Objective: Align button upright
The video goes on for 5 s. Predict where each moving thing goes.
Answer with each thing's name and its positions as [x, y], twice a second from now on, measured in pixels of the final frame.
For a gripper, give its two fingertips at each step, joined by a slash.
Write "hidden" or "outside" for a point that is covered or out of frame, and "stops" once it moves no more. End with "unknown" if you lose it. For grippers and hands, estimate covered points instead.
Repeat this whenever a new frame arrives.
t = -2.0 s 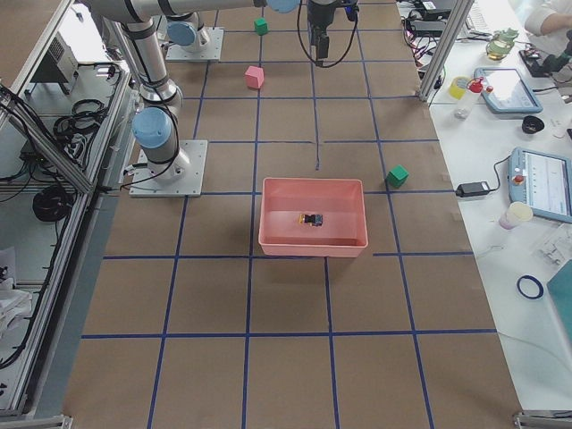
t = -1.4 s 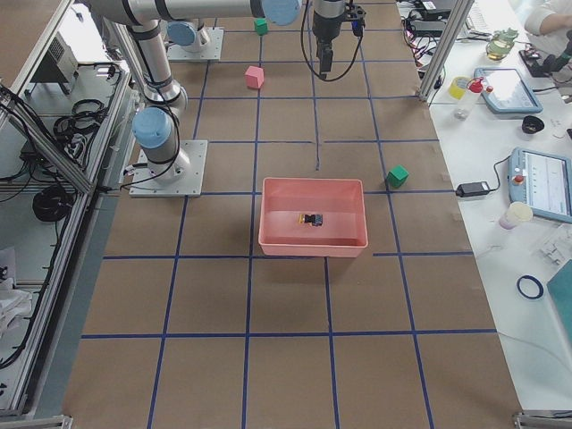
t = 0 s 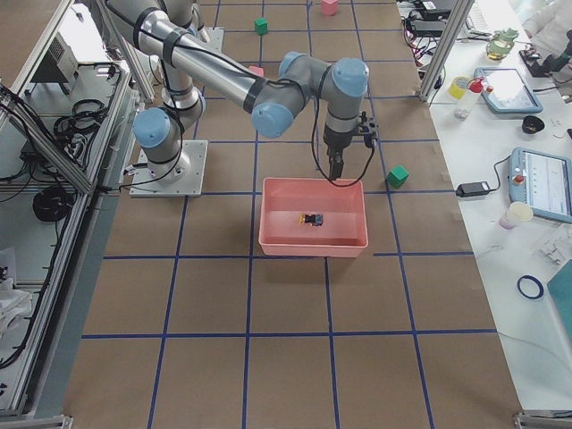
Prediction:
black push button with yellow cap: [311, 219] [311, 219] [311, 219] [311, 219] [311, 219] [311, 219] [311, 219] [311, 218] [315, 204] [321, 181] [326, 159]
robot's right gripper: [328, 181]/[329, 204] [322, 193]/[322, 216] [322, 200]/[323, 222] [320, 203]/[321, 226] [320, 203]/[321, 226] [318, 203]/[319, 226] [318, 203]/[318, 225] [316, 208]/[316, 224] [317, 212]/[317, 222] [322, 199]/[323, 209] [333, 157]/[335, 167]

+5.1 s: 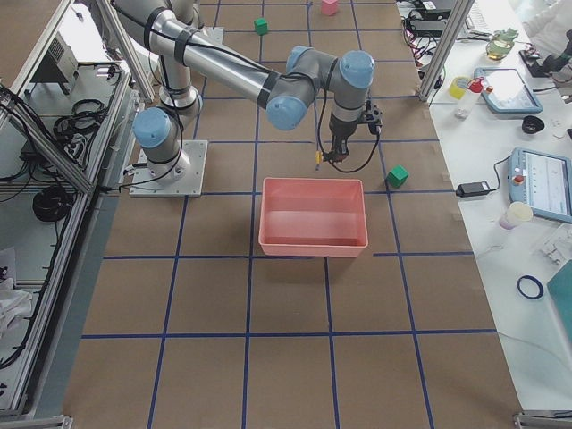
black push button with yellow cap: [327, 156] [324, 128] [321, 99] [318, 80] [316, 84] [314, 87] stops
robot's left gripper: outside outside outside outside outside outside outside outside outside outside outside/[314, 8]
robot's right gripper: [334, 151]/[336, 161] [332, 102]/[333, 110] [325, 75]/[324, 82] [323, 73]/[323, 79] [319, 78]/[320, 85] [315, 82]/[316, 88] [314, 82]/[315, 89] [314, 82]/[315, 89] [316, 72]/[318, 87] [321, 65]/[322, 82] [315, 64]/[318, 82]

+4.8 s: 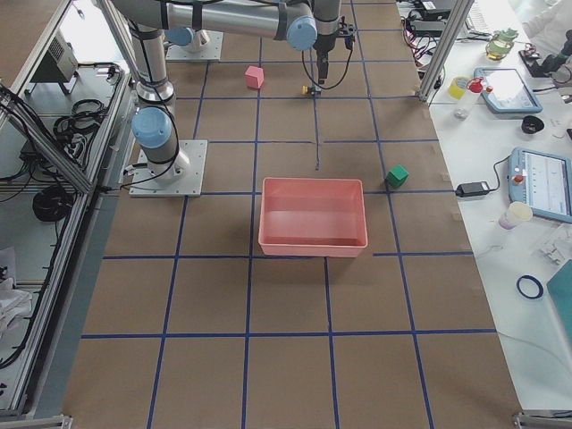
black push button with yellow cap: [312, 90] [312, 90] [312, 90] [312, 90] [312, 90] [312, 90] [312, 90] [312, 90] [315, 86] [317, 82] [320, 77]
robot's left gripper: outside [312, 9]/[315, 21] [309, 28]/[310, 41] [300, 49]/[303, 62] [297, 66]/[301, 79] [301, 76]/[304, 89] [303, 80]/[305, 92] [304, 84]/[305, 90] [305, 82]/[306, 88] [313, 76]/[315, 81] [322, 69]/[325, 73]

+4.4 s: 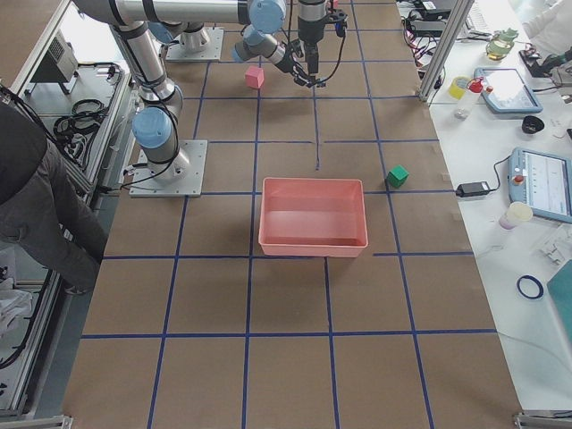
black push button with yellow cap: [316, 83] [319, 78] [322, 73] [325, 68] [320, 76] [318, 81] [317, 85] [316, 90] stops
robot's left gripper: [310, 77]/[312, 83] [321, 71]/[323, 75] [318, 64]/[324, 68] [313, 67]/[321, 67] [313, 74]/[323, 73] [311, 83]/[320, 82] [310, 85]/[320, 85] [308, 80]/[328, 78] [322, 59]/[343, 53] [322, 23]/[345, 19] [310, 4]/[328, 9]

